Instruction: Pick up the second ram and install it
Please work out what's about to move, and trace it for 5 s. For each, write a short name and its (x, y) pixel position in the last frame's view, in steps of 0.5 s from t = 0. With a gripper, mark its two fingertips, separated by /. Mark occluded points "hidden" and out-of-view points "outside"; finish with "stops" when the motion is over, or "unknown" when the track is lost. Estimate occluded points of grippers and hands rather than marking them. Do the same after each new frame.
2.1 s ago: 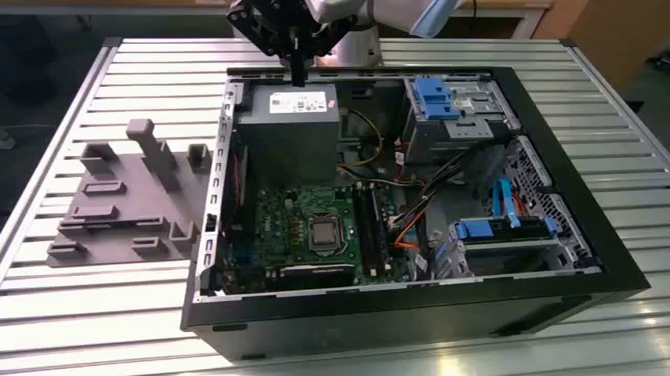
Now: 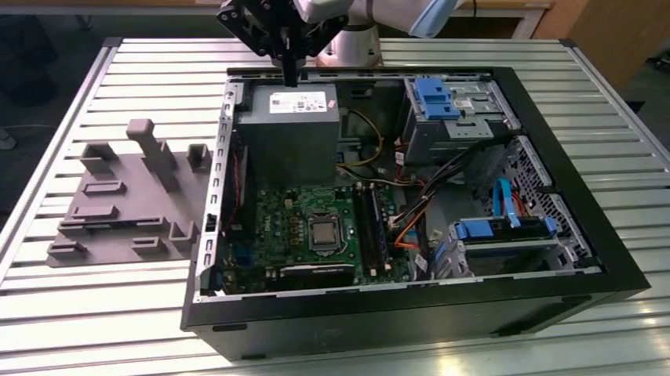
gripper: (293, 89)/(293, 89) (291, 89)/(291, 89) (289, 89)/(288, 89) (286, 89)/(286, 89) (284, 89)/(283, 89) (282, 89)/(281, 89) (280, 90)/(280, 90) (278, 90)/(278, 90) stops

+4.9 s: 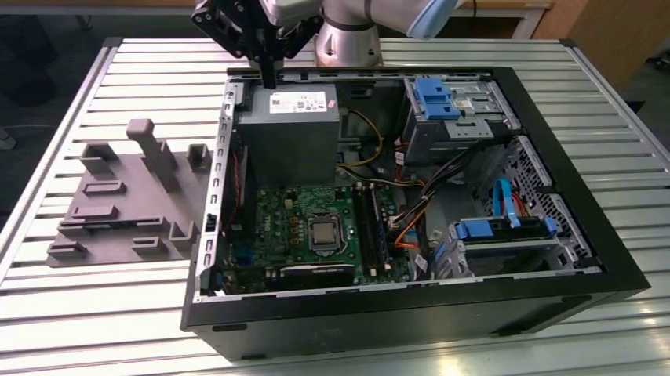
gripper: (274, 90)/(273, 90) (272, 91)/(271, 91) (270, 91)/(270, 91) (269, 91)/(268, 91) (267, 91)/(267, 91) (265, 91)/(265, 91) (263, 91)/(263, 91) stops

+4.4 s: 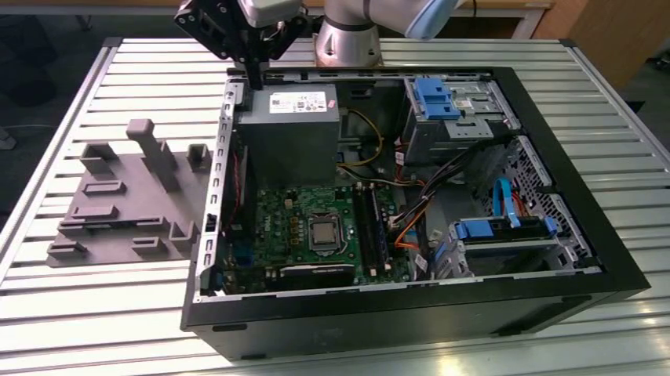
gripper: (260, 92)/(260, 92) (258, 92)/(258, 92) (256, 92)/(256, 92) (254, 92)/(254, 92) (252, 92)/(251, 92) (249, 92)/(249, 92) (246, 92)/(246, 92) stops

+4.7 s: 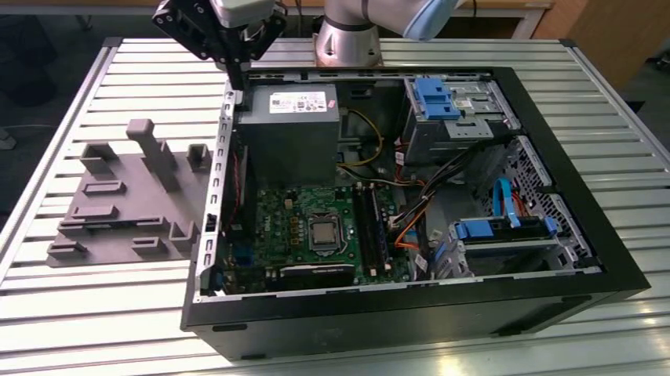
gripper: (243, 92)/(243, 92) (242, 92)/(242, 92) (241, 92)/(241, 92) (241, 92)/(240, 92) (237, 92)/(236, 92) (233, 92)/(232, 92) (231, 92)/(230, 92) stops

